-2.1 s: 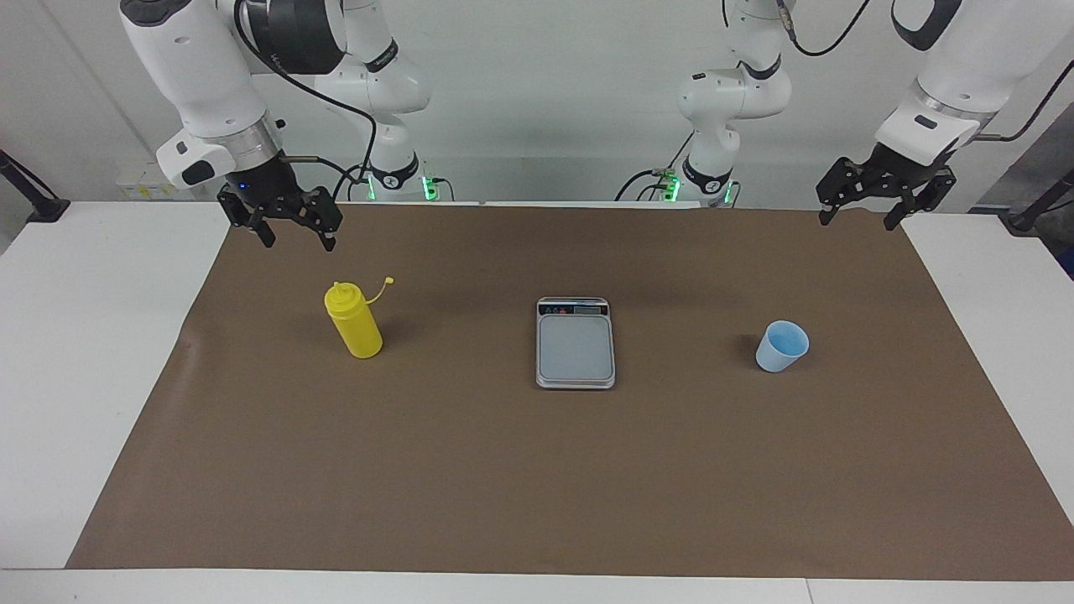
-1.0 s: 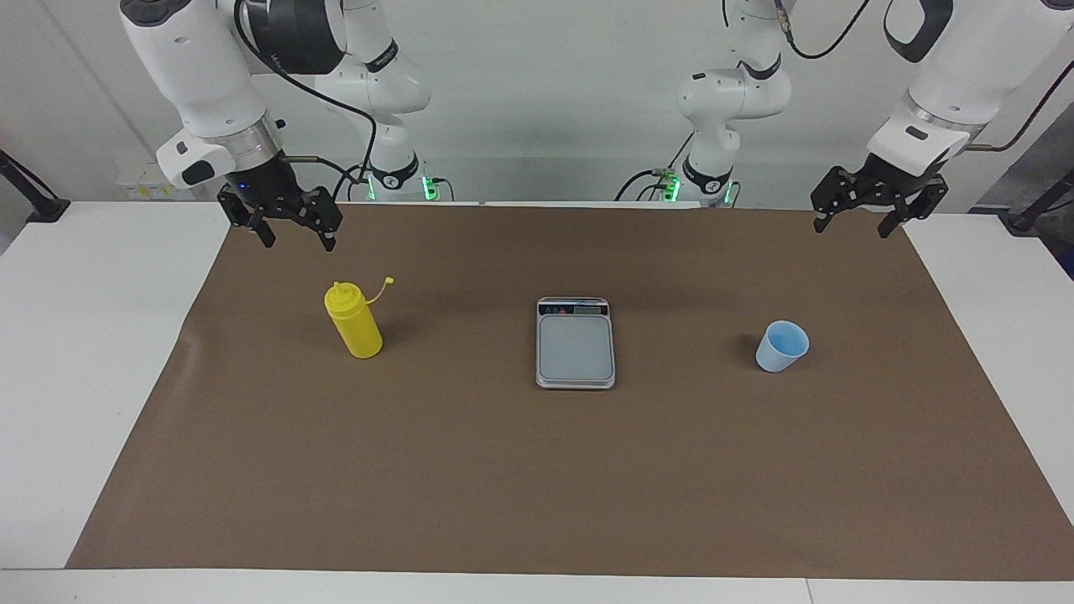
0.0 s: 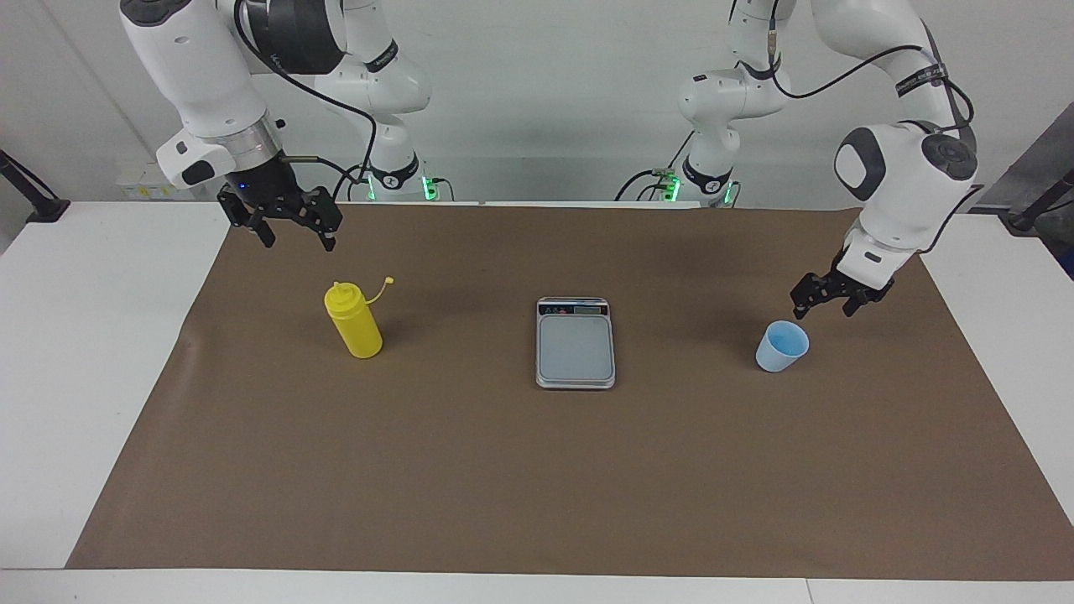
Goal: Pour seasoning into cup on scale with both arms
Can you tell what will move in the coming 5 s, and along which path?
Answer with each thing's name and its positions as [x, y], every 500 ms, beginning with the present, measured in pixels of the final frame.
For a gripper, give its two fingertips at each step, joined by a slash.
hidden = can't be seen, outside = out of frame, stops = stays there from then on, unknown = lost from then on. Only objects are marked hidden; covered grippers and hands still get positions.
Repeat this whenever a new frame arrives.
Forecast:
blue plastic cup: [782, 346] [782, 346] [782, 346] [780, 346] [785, 346] [789, 334] [675, 327] [580, 332] [574, 336] stops
robot's left gripper: [804, 312]/[850, 308] [792, 331]/[834, 324] [788, 342]/[829, 335] [788, 350]/[812, 345] [803, 347]/[804, 347] [789, 334]/[790, 334] [683, 328]/[685, 327] [600, 333]/[602, 333] [591, 339]/[593, 338] stops

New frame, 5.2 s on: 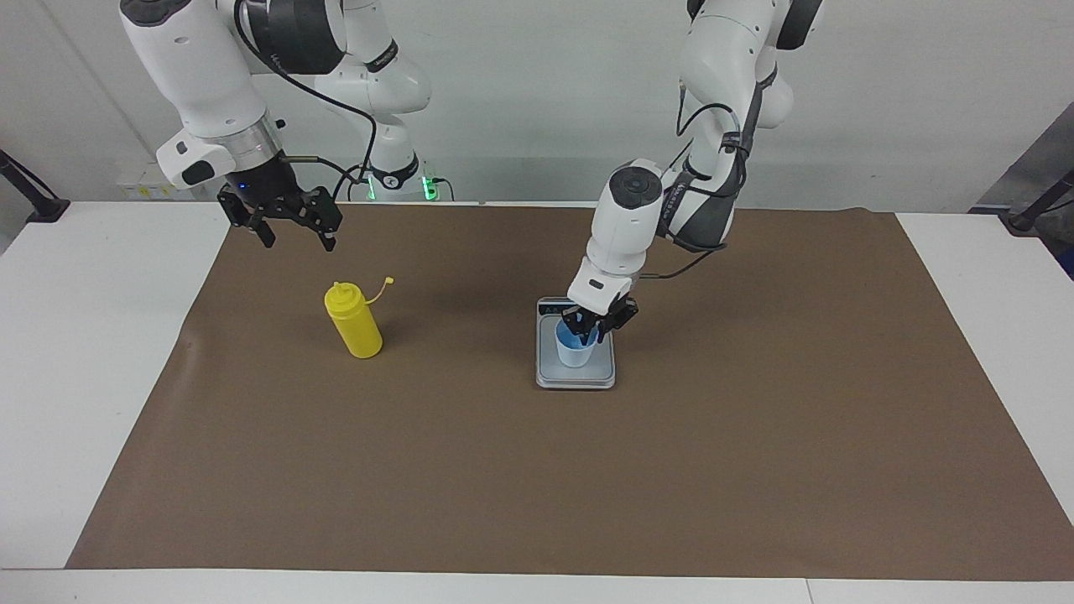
yellow squeeze bottle: [352, 320] [352, 320] [352, 320] [352, 320] [352, 320] [352, 320] [352, 320] [352, 320] [351, 325] [375, 334] [413, 343]
robot's left gripper: [581, 344]/[597, 341] [603, 336]/[650, 328] [703, 313]/[756, 308] [782, 291]/[839, 292] [813, 250]/[874, 253] [823, 248]/[882, 251] [821, 247]/[879, 250] [816, 245]/[875, 250] [816, 237]/[874, 241] [817, 228]/[877, 233] [817, 228]/[876, 233]
robot's right gripper: [273, 243]/[329, 246] [273, 243]/[329, 246] [272, 243]/[328, 246] [243, 245]/[298, 252] [249, 276]/[285, 296] [276, 321]/[295, 355] [307, 330]/[316, 367] [343, 310]/[350, 346] [359, 308]/[362, 337] [374, 324]/[369, 353] [424, 342]/[417, 365]

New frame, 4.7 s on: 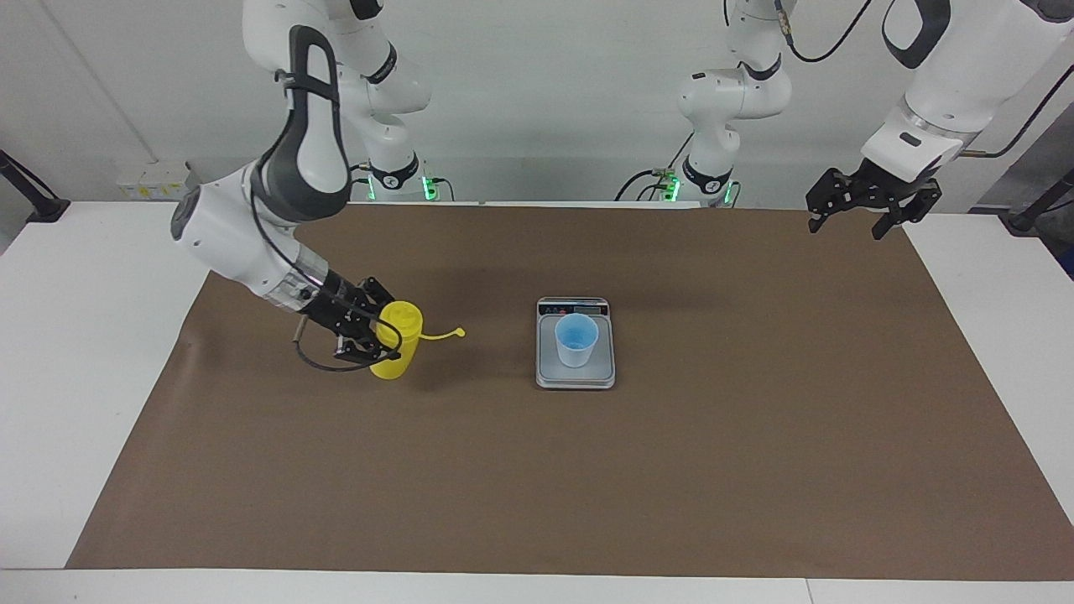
yellow squeeze bottle: [396, 339] [428, 346] [478, 355] [518, 356] [521, 355] [505, 358] [505, 362] [518, 367] [525, 368] [522, 357] [502, 343]
robot's right gripper: [403, 333]/[396, 356] [438, 344]/[433, 366] [469, 355]/[470, 372] [525, 355]/[534, 366] [510, 356]/[520, 369] [499, 351]/[515, 362] [499, 371]/[517, 378] [521, 371]/[540, 376] [520, 371]/[540, 376] [524, 364]/[544, 369] [493, 339]/[502, 347]

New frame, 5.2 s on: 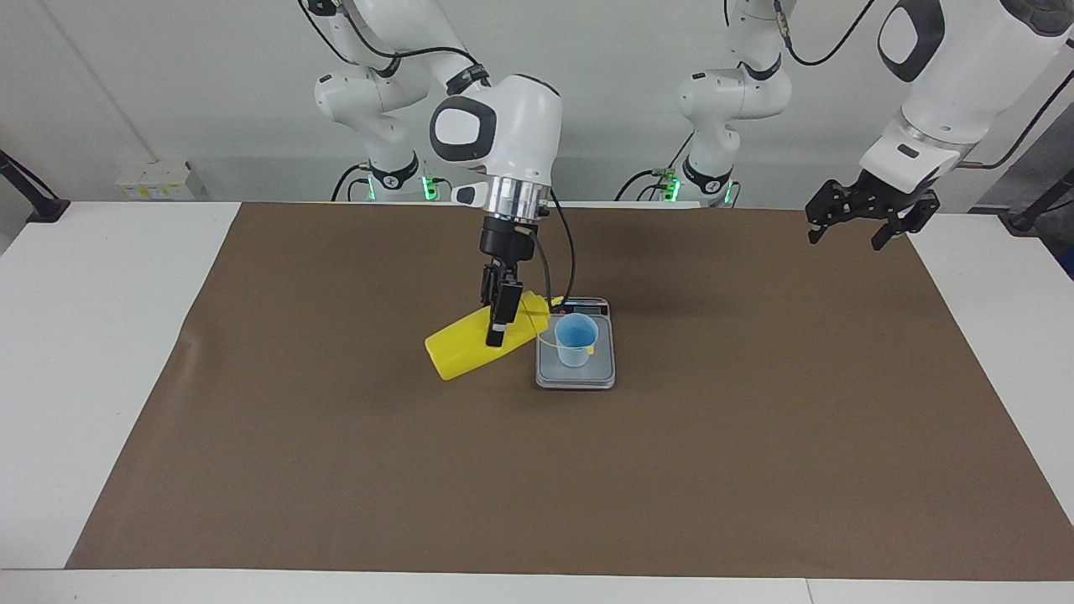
yellow squeeze bottle: [488, 337] [433, 334] [381, 336] [331, 338] [322, 334] stops
robot's right gripper: [489, 335]/[490, 345] [429, 333]/[420, 352] [373, 336]/[359, 358] [339, 332]/[326, 353] [337, 328]/[325, 348] [338, 319]/[319, 354] [294, 316]/[274, 351] [243, 307]/[246, 334] [264, 274]/[302, 295] [294, 214]/[349, 231] [295, 223]/[351, 230]

